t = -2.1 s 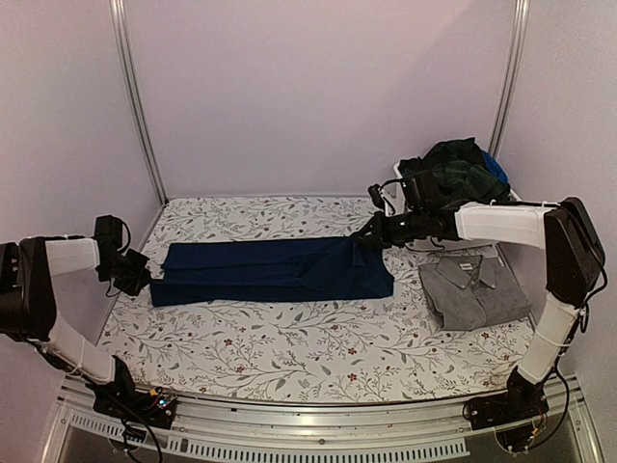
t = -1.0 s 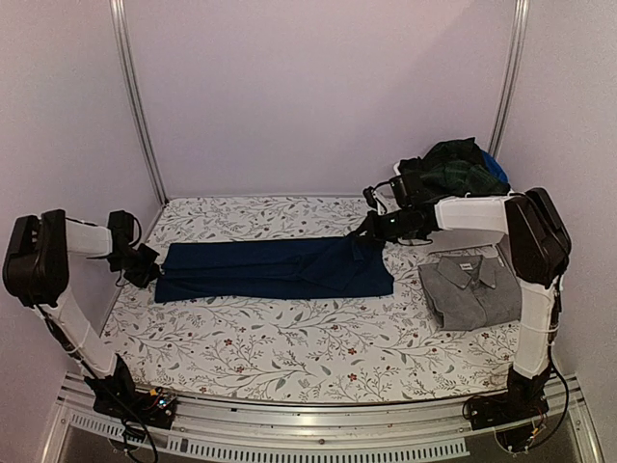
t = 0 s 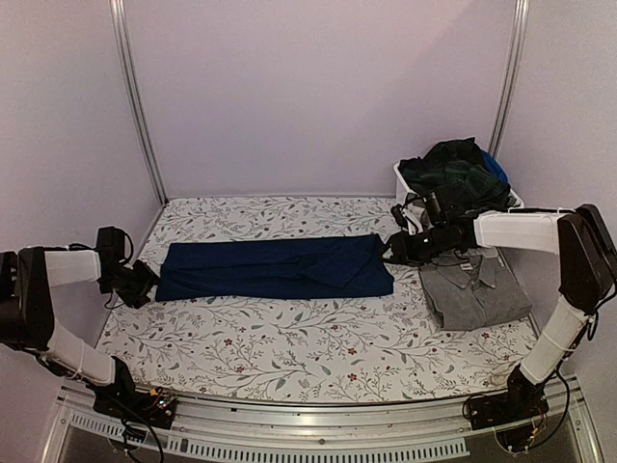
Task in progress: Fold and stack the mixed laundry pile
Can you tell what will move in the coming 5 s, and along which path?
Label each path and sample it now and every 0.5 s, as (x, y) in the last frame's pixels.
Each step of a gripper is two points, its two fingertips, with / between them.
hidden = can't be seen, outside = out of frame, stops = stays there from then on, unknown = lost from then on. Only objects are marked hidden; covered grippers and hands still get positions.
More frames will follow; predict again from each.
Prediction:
robot's left gripper: (150, 298)/(161, 283) (152, 305)/(162, 289) (159, 296)/(159, 295) (150, 298)/(150, 298) (148, 312)/(150, 309) (184, 246)/(202, 235) (328, 248)/(341, 257) (349, 276)/(360, 287) (343, 291)/(345, 294) (314, 281)/(314, 281) (278, 263)/(287, 275)
robot's right gripper: (378, 257)/(390, 259) (381, 284)/(393, 286) (381, 285)/(387, 285) (391, 285)/(392, 285) (396, 293)/(399, 293) (380, 255)/(391, 256) (375, 288)/(383, 290) stops

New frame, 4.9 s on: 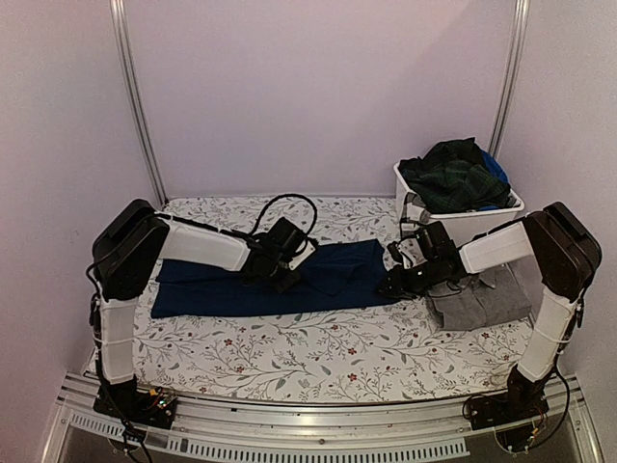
navy Mickey Mouse T-shirt: (279, 281) (279, 281) (279, 281) (271, 277) (277, 283) (283, 289) (290, 296) stops
robot's left gripper: (281, 265)/(289, 276) (265, 229)/(281, 237) (293, 258)/(302, 263) (251, 263)/(269, 268) (205, 253)/(219, 251) (223, 298)/(224, 298) (316, 337)/(318, 338) (273, 249)/(279, 249) (271, 290)/(280, 291) (282, 350)/(292, 353) (286, 365)/(292, 368)
robot's right gripper: (377, 291)/(385, 293) (371, 274)/(379, 276) (338, 275)/(345, 276) (332, 275)/(340, 275) (331, 238)/(341, 235) (332, 220)/(347, 216) (349, 233)/(363, 230) (345, 246)/(358, 244) (332, 262)/(343, 259) stops

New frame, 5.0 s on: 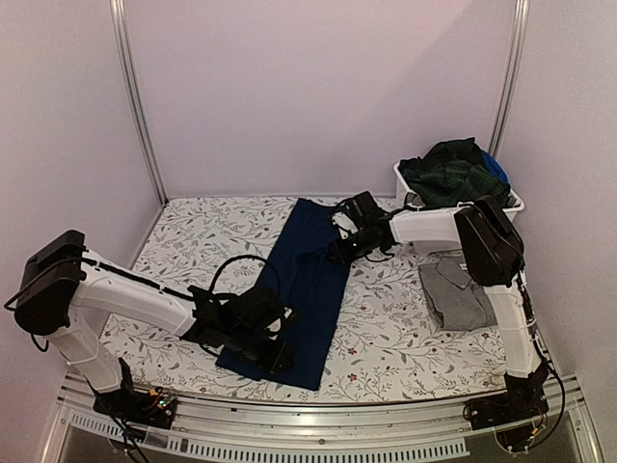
robot's left gripper: (285, 363)/(293, 367) (277, 371)/(290, 377) (253, 274)/(270, 275) (291, 242)/(296, 243) (284, 250)/(284, 250) (261, 254)/(262, 254) (241, 251)/(247, 250) (256, 343)/(257, 343) (269, 370)/(278, 373) (234, 379)/(247, 378) (233, 386)/(246, 384)
robot's right gripper: (331, 258)/(342, 254) (331, 259)/(343, 255) (336, 246)/(349, 242) (338, 250)/(348, 248) (336, 241)/(337, 241) (319, 240)/(322, 238) (318, 233)/(328, 229) (307, 337)/(315, 333) (326, 351)/(334, 347) (352, 371)/(364, 368) (344, 375)/(356, 375)

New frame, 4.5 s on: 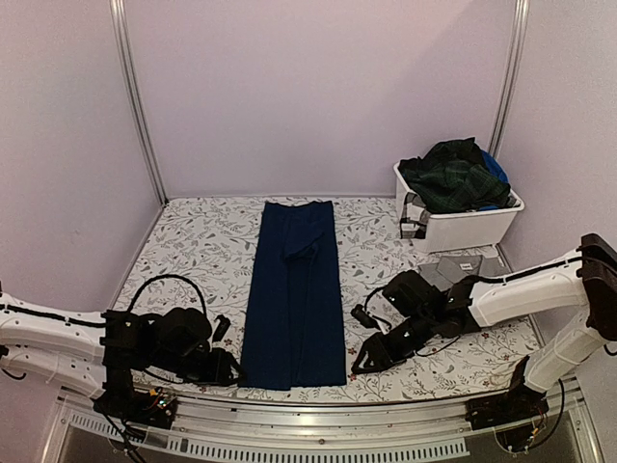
navy Mickey Mouse T-shirt: (295, 300) (295, 300) (295, 300) (296, 296) (298, 284) (298, 268) (298, 261) stops
robot's left gripper: (234, 379)/(247, 378) (233, 386)/(246, 384) (243, 386)/(248, 385) (249, 394)/(249, 394) (255, 328)/(255, 328) (257, 267)/(257, 267) (260, 249)/(260, 249) (255, 250)/(261, 248) (239, 235)/(250, 231) (271, 250)/(277, 248) (274, 248)/(284, 244)
robot's right gripper: (352, 371)/(364, 368) (344, 375)/(356, 375) (339, 380)/(345, 380) (347, 391)/(348, 391) (339, 330)/(339, 330) (340, 274)/(341, 274) (340, 255)/(340, 255) (331, 251)/(336, 251) (339, 239)/(349, 238) (307, 256)/(314, 256) (326, 258)/(334, 259)

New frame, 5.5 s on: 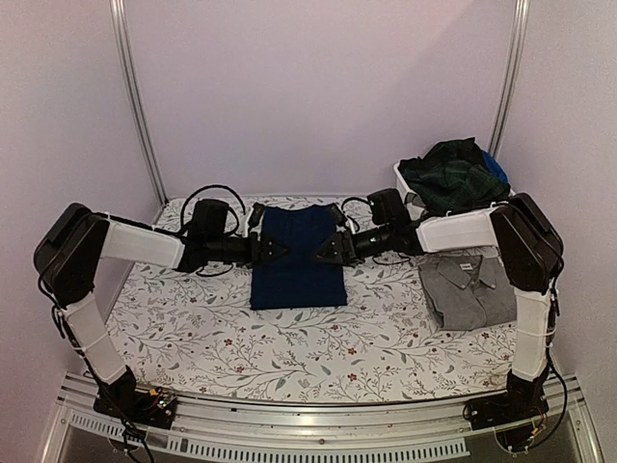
navy Mickey Mouse T-shirt: (299, 259) (299, 260) (299, 260) (299, 260) (299, 264) (304, 278) (311, 291) (312, 278) (313, 269) (311, 274) (309, 281)
robot's left gripper: (278, 256)/(291, 251) (277, 305)/(289, 298) (242, 296)/(252, 290) (248, 309)/(255, 306) (255, 310)/(255, 310) (256, 341)/(256, 341) (255, 310)/(255, 310) (258, 258)/(258, 258) (274, 259)/(274, 259) (259, 282)/(259, 282) (261, 249)/(261, 249)
robot's right gripper: (311, 259)/(320, 262) (319, 306)/(325, 310) (346, 296)/(353, 299) (342, 298)/(349, 299) (343, 302)/(344, 302) (348, 343)/(349, 343) (355, 323)/(355, 323) (358, 264)/(358, 264) (355, 264)/(355, 264) (355, 291)/(356, 291) (359, 258)/(360, 259)

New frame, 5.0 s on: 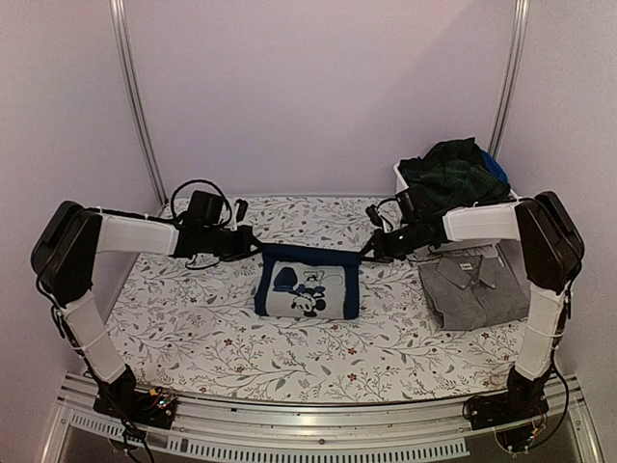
robot's left gripper: (262, 248)/(262, 248) (261, 250)/(261, 250) (240, 246)/(253, 240) (275, 258)/(283, 256) (280, 249)/(288, 246) (279, 241)/(291, 238) (294, 292)/(304, 289) (265, 276)/(282, 278) (324, 272)/(338, 290) (351, 297)/(354, 305) (345, 302)/(345, 303)
robot's right gripper: (360, 257)/(361, 257) (354, 250)/(354, 250) (356, 242)/(367, 244) (327, 243)/(333, 244) (329, 248)/(339, 250) (326, 236)/(338, 238) (320, 290)/(330, 293) (337, 283)/(346, 286) (371, 262)/(381, 268) (376, 275)/(388, 282) (359, 292)/(373, 305)

